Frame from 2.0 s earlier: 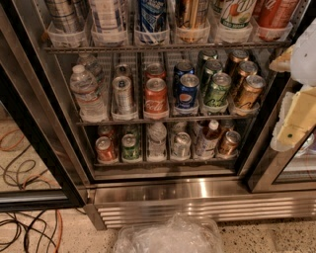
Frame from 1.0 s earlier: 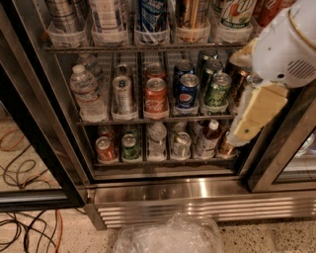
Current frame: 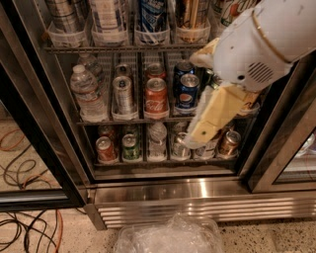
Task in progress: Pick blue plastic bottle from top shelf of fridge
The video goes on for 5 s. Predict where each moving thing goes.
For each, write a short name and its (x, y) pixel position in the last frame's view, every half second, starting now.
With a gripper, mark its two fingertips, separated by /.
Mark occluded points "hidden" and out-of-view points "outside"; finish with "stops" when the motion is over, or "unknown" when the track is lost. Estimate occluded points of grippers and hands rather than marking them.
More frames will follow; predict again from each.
robot gripper with yellow fingers: (186, 145)/(190, 59) (137, 144)/(158, 61) (104, 143)/(140, 59) (85, 142)/(127, 60) (80, 143)/(122, 60) (63, 144)/(110, 66) (51, 144)/(104, 74) (42, 139)/(103, 74) (33, 132)/(99, 67) (24, 125)/(94, 60) (13, 120)/(99, 63)

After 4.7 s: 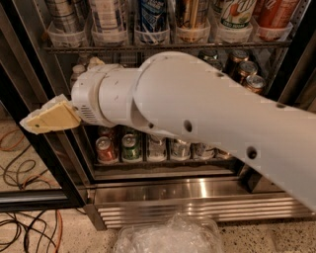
robot gripper with yellow fingers: (21, 123)/(93, 58) (9, 119)/(101, 65) (5, 117)/(108, 73) (5, 116)/(113, 79) (20, 100)/(127, 71) (33, 83)/(141, 62) (27, 80)/(137, 58) (25, 70)/(137, 49) (38, 52)/(146, 35) (48, 40)/(149, 27) (47, 36)/(141, 24)

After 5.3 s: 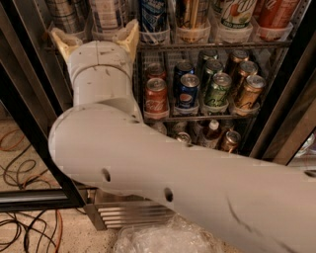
plastic bottle with blue and white label: (108, 14) (108, 14) (108, 14) (108, 14) (108, 14) (108, 14) (108, 14) (107, 12) (104, 11) (103, 10) (102, 7)
robot gripper with yellow fingers: (52, 29)/(136, 20) (60, 24)/(132, 17) (67, 22)/(128, 14) (74, 22)/(125, 14) (78, 17)/(123, 10) (81, 8)/(127, 1) (84, 4)/(128, 0) (85, 1)/(127, 0) (83, 0)/(123, 0) stops

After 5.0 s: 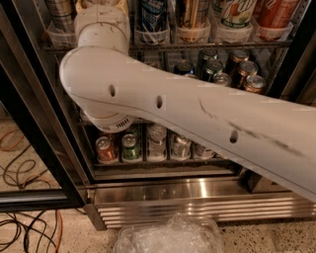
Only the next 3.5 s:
plastic bottle with blue and white label: (102, 7) (101, 5) hidden hidden hidden (65, 12) (61, 24) (58, 34)
robot gripper with yellow fingers: (81, 0)/(123, 0) (79, 0)/(122, 0) (76, 0)/(120, 0) (69, 3)/(115, 2) (58, 12)/(105, 9) (46, 21)/(96, 15) (39, 40)/(90, 34) (36, 52)/(87, 46)

